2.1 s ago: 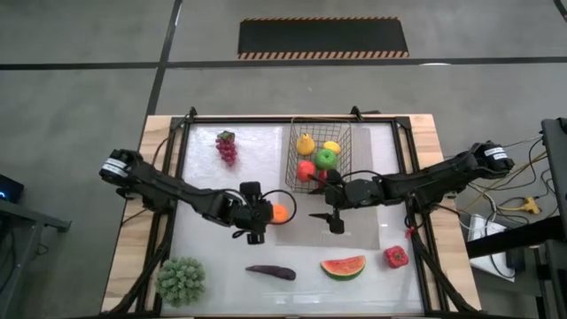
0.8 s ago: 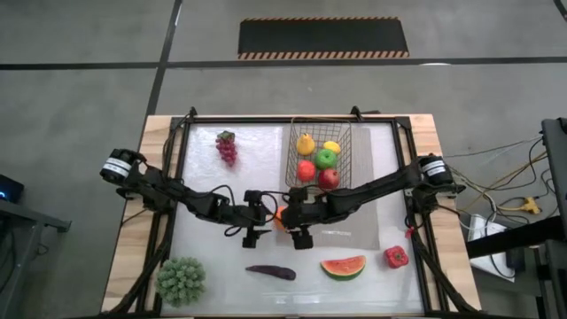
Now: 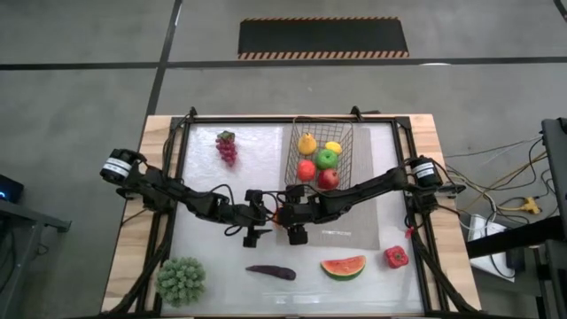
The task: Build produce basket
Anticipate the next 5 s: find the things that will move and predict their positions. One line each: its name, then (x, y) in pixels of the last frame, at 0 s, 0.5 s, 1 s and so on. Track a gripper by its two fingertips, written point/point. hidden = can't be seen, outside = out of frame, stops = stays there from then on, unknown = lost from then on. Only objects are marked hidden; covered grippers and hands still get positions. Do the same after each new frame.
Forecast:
orange: (283, 217) (283, 217) (286, 222) (288, 227) (289, 229) (290, 230) (292, 233) (304, 191) (321, 146) (325, 138) (325, 139)
robot's left gripper: (275, 217)/(274, 231) (276, 223)/(272, 238) (279, 194)/(279, 203) (285, 219)/(285, 219) (284, 224)/(284, 224) (283, 228)/(283, 228) (282, 224)/(282, 224) (271, 197)/(271, 197) (271, 186)/(271, 186) stops
robot's right gripper: (283, 224)/(282, 206) (286, 226)/(285, 209) (302, 237)/(301, 220) (299, 245)/(300, 227) (288, 243)/(291, 221) (288, 240)/(291, 220) (290, 243)/(291, 226) (302, 205)/(307, 188) (319, 141)/(331, 132) (321, 141)/(335, 131) (319, 137)/(333, 126)

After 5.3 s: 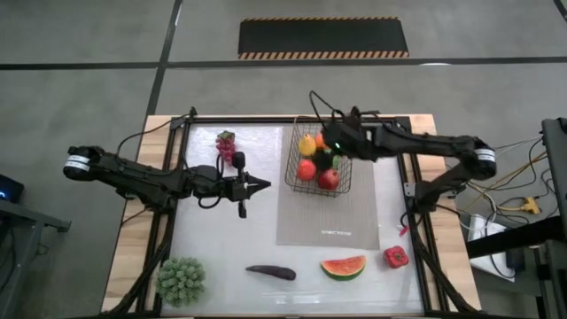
purple eggplant: (274, 271) (274, 271) (274, 271) (274, 271) (274, 271) (274, 271) (283, 270) (291, 269) (298, 241) (298, 224) (299, 220)
robot's left gripper: (271, 183)/(271, 183) (271, 180)/(271, 180) (272, 190)/(272, 190) (276, 237)/(276, 237) (273, 266)/(272, 267) (271, 266)/(269, 280) (268, 273)/(267, 277) (285, 266)/(284, 268) (295, 239)/(295, 241) (296, 216)/(296, 219) (296, 215)/(296, 218)
robot's right gripper: (316, 147)/(329, 134) (316, 213)/(320, 193) (305, 252)/(304, 230) (310, 252)/(309, 230) (312, 252)/(310, 231) (313, 255)/(310, 233) (312, 254)/(310, 233) (318, 251)/(315, 228) (336, 239)/(332, 215) (323, 230)/(324, 206) (304, 236)/(305, 213)

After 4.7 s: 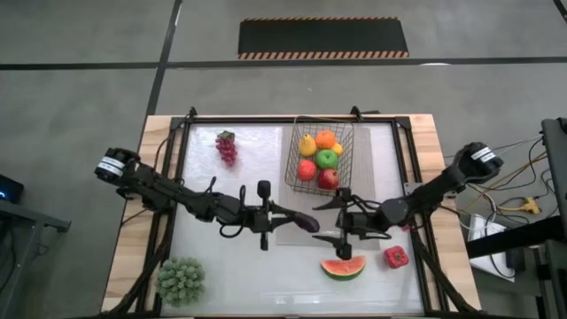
purple eggplant: (298, 219) (299, 220) (311, 213) (319, 168) (318, 154) (313, 154) (309, 156) (303, 150) stops
robot's left gripper: (296, 215)/(296, 218) (296, 215)/(296, 218) (294, 211)/(293, 228) (293, 202)/(293, 221) (293, 198)/(294, 216) (293, 198)/(294, 217) (293, 198)/(294, 216) (293, 198)/(294, 216) (292, 194)/(294, 212) (281, 175)/(287, 192) (240, 139)/(252, 143)
robot's right gripper: (314, 233)/(314, 209) (304, 231)/(304, 217) (303, 220)/(304, 211) (311, 163)/(316, 156) (309, 141)/(314, 136) (307, 144)/(311, 140) (302, 148)/(307, 143) (299, 146)/(309, 137) (310, 158)/(318, 147) (329, 195)/(333, 182) (334, 193)/(338, 180)

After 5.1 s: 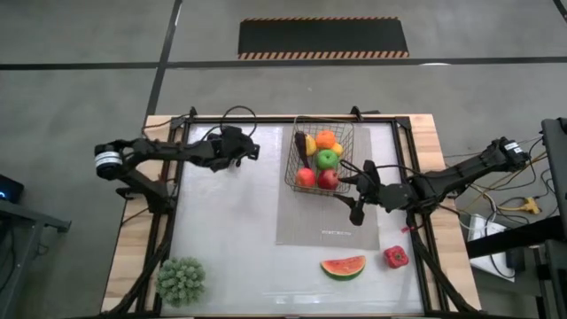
bunch of red grapes: hidden (227, 148) (227, 148) (231, 153) (240, 158) (267, 163) (294, 167) (317, 171) (316, 169) stops
robot's left gripper: (238, 137)/(249, 140) (234, 137)/(243, 139) (231, 140)/(240, 142) (237, 143)/(238, 144) (246, 138)/(246, 138) (280, 145)/(280, 145) (309, 161)/(309, 161) (326, 160)/(326, 160) (323, 156)/(324, 158) (322, 155)/(325, 161) (313, 167)/(314, 175)
robot's right gripper: (333, 194)/(337, 181) (332, 195)/(336, 182) (332, 196)/(336, 183) (332, 196)/(336, 183) (332, 197)/(337, 185) (335, 199)/(338, 187) (341, 202)/(344, 189) (341, 202)/(344, 189) (340, 202)/(343, 190) (340, 208)/(342, 197) (341, 235)/(342, 226)

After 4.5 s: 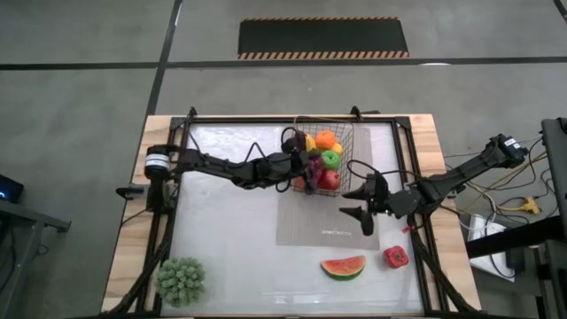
red bell pepper: (396, 257) (396, 257) (396, 257) hidden hidden hidden hidden hidden (350, 216) (346, 191) (342, 165)
robot's left gripper: (322, 155)/(325, 161) (313, 167)/(314, 175) (291, 163)/(293, 172) stops
robot's right gripper: (340, 208)/(342, 197) (341, 235)/(342, 226) (373, 238)/(383, 231) (389, 261)/(408, 250) (395, 265)/(413, 253) (388, 266)/(405, 253) (391, 261)/(403, 252) (386, 260)/(397, 252) (340, 209)/(349, 203) (326, 158)/(335, 152) (327, 147)/(338, 140)

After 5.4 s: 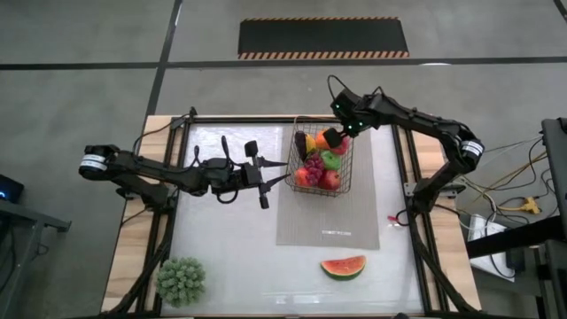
watermelon slice: (343, 268) (343, 268) (343, 268) (343, 268) (343, 268) (343, 268) (343, 268) (342, 268) (338, 266) (333, 216) (328, 167)
robot's left gripper: (288, 163)/(290, 172) (288, 163)/(290, 172) (288, 163)/(290, 171) (288, 163)/(290, 171) (288, 163)/(290, 171) (288, 163)/(290, 171) (288, 163)/(290, 171) (288, 163)/(290, 171) (288, 162)/(290, 171) (270, 156)/(273, 164) (258, 155)/(261, 163)
robot's right gripper: (332, 139)/(346, 131) (336, 136)/(350, 127) (337, 182)/(342, 165) (347, 250)/(342, 230) (352, 282)/(347, 262) (350, 285)/(346, 265) (351, 283)/(345, 265) (349, 278)/(347, 273) (346, 276)/(345, 272) (325, 223)/(327, 220) (311, 159)/(314, 157)

